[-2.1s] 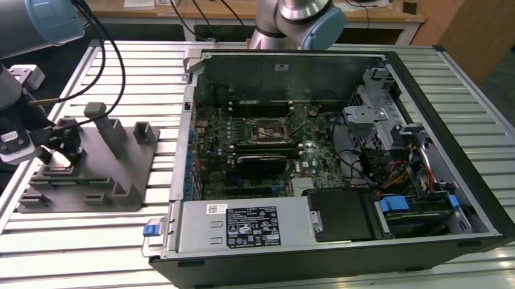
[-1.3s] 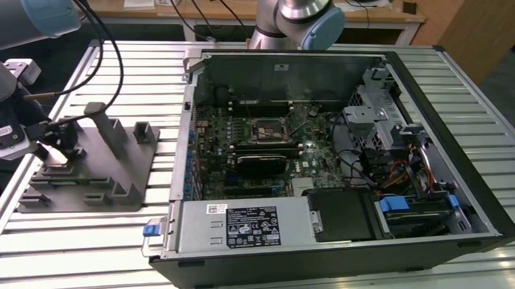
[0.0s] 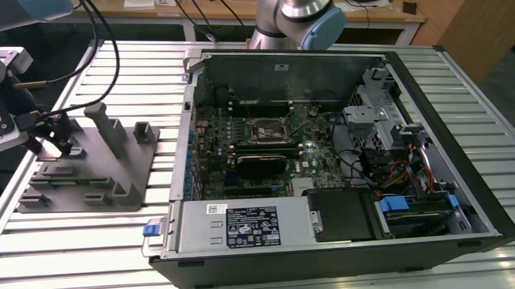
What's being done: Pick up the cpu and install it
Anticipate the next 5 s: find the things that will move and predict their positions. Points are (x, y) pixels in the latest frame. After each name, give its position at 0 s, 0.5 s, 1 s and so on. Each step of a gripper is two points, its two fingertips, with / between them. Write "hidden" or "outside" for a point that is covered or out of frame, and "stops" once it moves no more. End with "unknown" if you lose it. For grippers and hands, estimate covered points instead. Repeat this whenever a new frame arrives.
silver square CPU: (50, 151) (47, 148) (44, 145) (41, 142) (39, 140) (36, 137) (31, 132) (27, 128) (23, 124) (19, 120) (15, 116)
gripper: (67, 150)/(44, 151) (64, 147)/(41, 147) (62, 144)/(37, 144) (59, 141)/(35, 141) (57, 139)/(32, 139) (55, 136)/(30, 137) (51, 132)/(26, 132) (47, 127)/(21, 128) (44, 123)/(17, 123) (40, 119)/(13, 120) (37, 116)/(10, 116)

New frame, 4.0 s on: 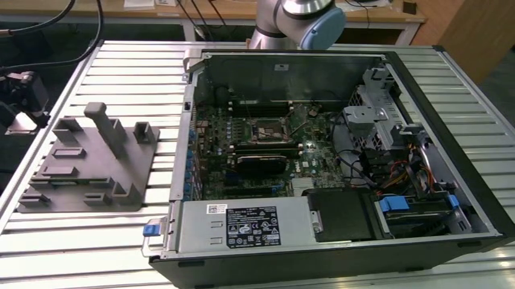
silver square CPU: (23, 124) (19, 120) (15, 116) (12, 112) (8, 107) (2, 100) (1, 95) (0, 92) hidden hidden hidden
gripper: (44, 123)/(17, 123) (40, 119)/(13, 120) (37, 116)/(10, 116) (34, 111)/(6, 112) (30, 107)/(1, 107) (25, 102)/outside (20, 95)/outside (15, 90)/outside (11, 85)/outside stops

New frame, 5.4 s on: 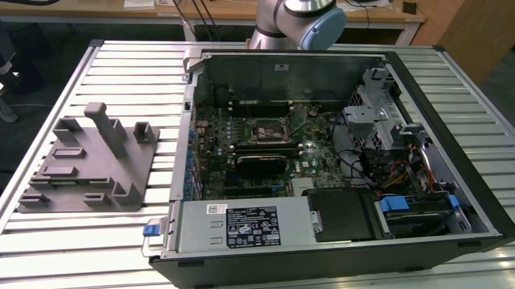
silver square CPU: (0, 86) (0, 84) (1, 83) (2, 83) (5, 83) (9, 83) (14, 83) (19, 83) (24, 83) (29, 83) (35, 83)
gripper: (13, 84)/outside (17, 84)/outside (21, 84)/outside (25, 84)/outside (28, 84)/outside (33, 84)/(2, 84) (38, 84)/(7, 84) (42, 84)/(11, 84) (47, 84)/(16, 84) (52, 84)/(21, 84) (57, 84)/(27, 84)

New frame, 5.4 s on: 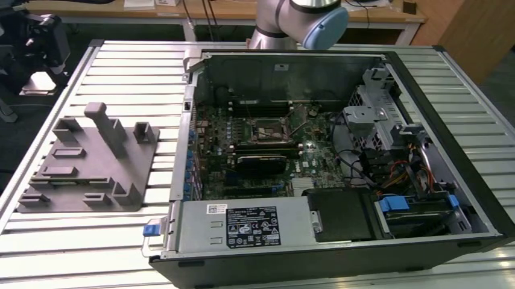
silver square CPU: (39, 83) (49, 83) (58, 83) (68, 83) (78, 83) (88, 83) (97, 83) (104, 82) (112, 82) (119, 82) (127, 82)
gripper: (63, 84)/(32, 84) (72, 84)/(41, 84) (81, 84)/(50, 84) (90, 84)/(60, 84) (100, 84)/(69, 84) (109, 84)/(78, 84) (116, 84)/(86, 84) (123, 84)/(93, 84) (129, 84)/(99, 84) (137, 84)/(107, 84) (145, 84)/(116, 84)

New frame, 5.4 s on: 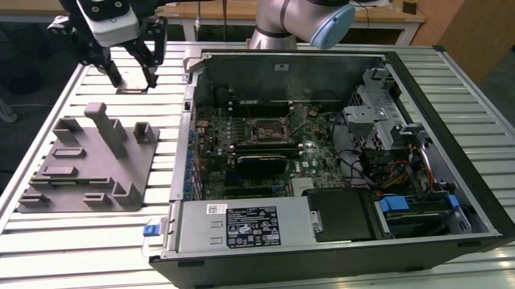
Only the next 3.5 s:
silver square CPU: (133, 82) (142, 82) (152, 82) (161, 82) (169, 82) (178, 81) (186, 81) (198, 81)
gripper: (152, 84)/(122, 84) (160, 84)/(131, 84) (169, 84)/(140, 84) (178, 84)/(148, 84) (185, 83)/(156, 84) (192, 83)/(163, 84) (202, 83)/(173, 84) (213, 83)/(184, 83)

